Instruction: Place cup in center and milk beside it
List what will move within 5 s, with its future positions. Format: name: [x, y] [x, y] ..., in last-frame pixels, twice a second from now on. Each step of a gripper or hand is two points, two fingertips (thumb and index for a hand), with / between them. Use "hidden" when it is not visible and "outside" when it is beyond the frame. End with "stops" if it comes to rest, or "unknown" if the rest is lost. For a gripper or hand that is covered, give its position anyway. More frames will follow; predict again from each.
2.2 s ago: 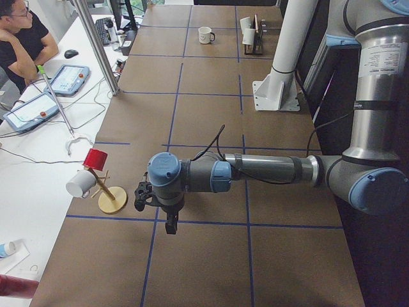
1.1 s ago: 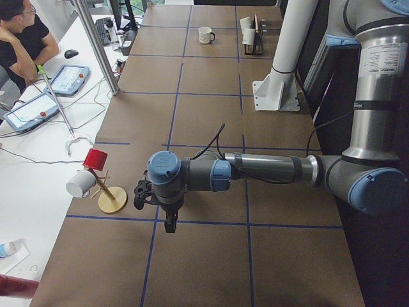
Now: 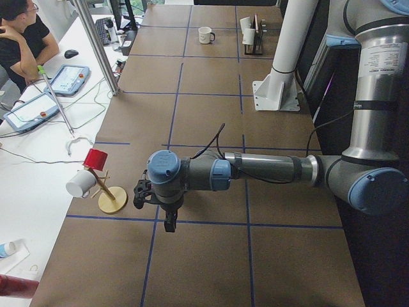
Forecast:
white mug with dark handle: [206, 35] [206, 35] [206, 35] [206, 35] [206, 35] [205, 35] [204, 38] [200, 44] [196, 50] [192, 61] [188, 80]
human hand on the left: [6, 26]/[1, 28] [9, 26]/[2, 26] [15, 25]/[8, 26] [22, 27]/[15, 28] [31, 37]/[32, 39] [33, 47]/[37, 50] [32, 54]/[36, 57] [36, 57]/[39, 60] [39, 59]/[42, 62] [42, 61]/[45, 64] [42, 61]/[45, 64]
human hand on the right: [28, 78]/[26, 84] [28, 78]/[26, 84] [28, 78]/[27, 84] [29, 76]/[27, 82] [31, 66]/[30, 72] [34, 58]/[35, 64] [36, 54]/[37, 58] [33, 54]/[31, 55] [30, 54]/[26, 52] [27, 54]/[21, 51] [26, 54]/[20, 51]
robot's left gripper: [173, 227]/[177, 203] [173, 227]/[177, 203] [173, 227]/[177, 203] [173, 225]/[177, 201] [172, 223]/[176, 199] [172, 223]/[176, 199] [172, 222]/[176, 198] [174, 221]/[178, 197] [171, 214]/[176, 190] stops
robot's right gripper: [205, 2]/outside [203, 13]/[203, 10] [203, 24]/[204, 20] [203, 30]/[205, 26] [205, 33]/[206, 28] [206, 35]/[207, 31] [206, 32]/[206, 32] [200, 24]/[200, 24] [194, 32]/[194, 32] [196, 60]/[196, 59] [190, 77]/[191, 77]

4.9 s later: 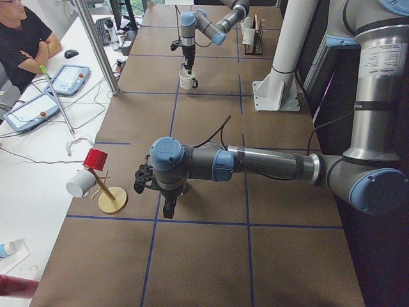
blue and white milk carton: [175, 178] [175, 178] [175, 178] [175, 178] [175, 178] [175, 178] [175, 178] [175, 178] [174, 177] [173, 176] [172, 168]
robot's left gripper: [171, 213]/[176, 190] [170, 213]/[175, 189] [169, 210]/[174, 187] [165, 193]/[173, 170] [168, 169]/[174, 149] [170, 168]/[175, 149] [169, 174]/[174, 156] [171, 175]/[176, 157] [173, 178]/[178, 161] [174, 177]/[178, 164] [171, 169]/[173, 161]
robot's right gripper: [191, 76]/[191, 75] [190, 79]/[191, 79] [191, 81]/[193, 78] [186, 73]/[191, 67] [184, 52]/[189, 48] [182, 42]/[186, 38] [180, 38]/[185, 34] [178, 33]/[183, 30] stops

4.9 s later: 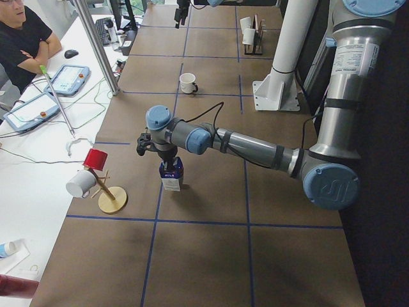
blue and white milk carton: [171, 175] [174, 141] [178, 108] [181, 96] [184, 91] [184, 88] [185, 87] [187, 87] stops
robot's left gripper: [172, 171]/[173, 164] [167, 142]/[169, 135] [174, 101]/[174, 95] [183, 89]/[184, 84] [185, 86]/[185, 81] [184, 83]/[184, 78] [187, 82]/[187, 77] [187, 83]/[187, 77] [186, 83]/[187, 72] [188, 76]/[188, 65] [185, 82]/[186, 70]
robot's right gripper: [178, 31]/[183, 28] [180, 27]/[184, 24] [185, 19]/[186, 15] [191, 13]/[191, 8] [196, 9]/[195, 4] stops

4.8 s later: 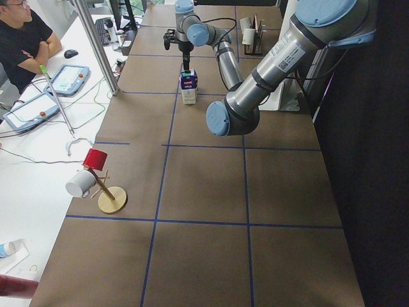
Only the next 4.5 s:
robot's left gripper: [187, 74]/[188, 62] [181, 100]/[185, 87] [173, 143]/[179, 127] [169, 194]/[174, 173] [177, 224]/[182, 200] [182, 230]/[186, 207] stops
robot's right gripper: [197, 8]/[196, 3] [201, 8]/[201, 2] [204, 5]/[204, 1] [206, 5]/[206, 1] stops

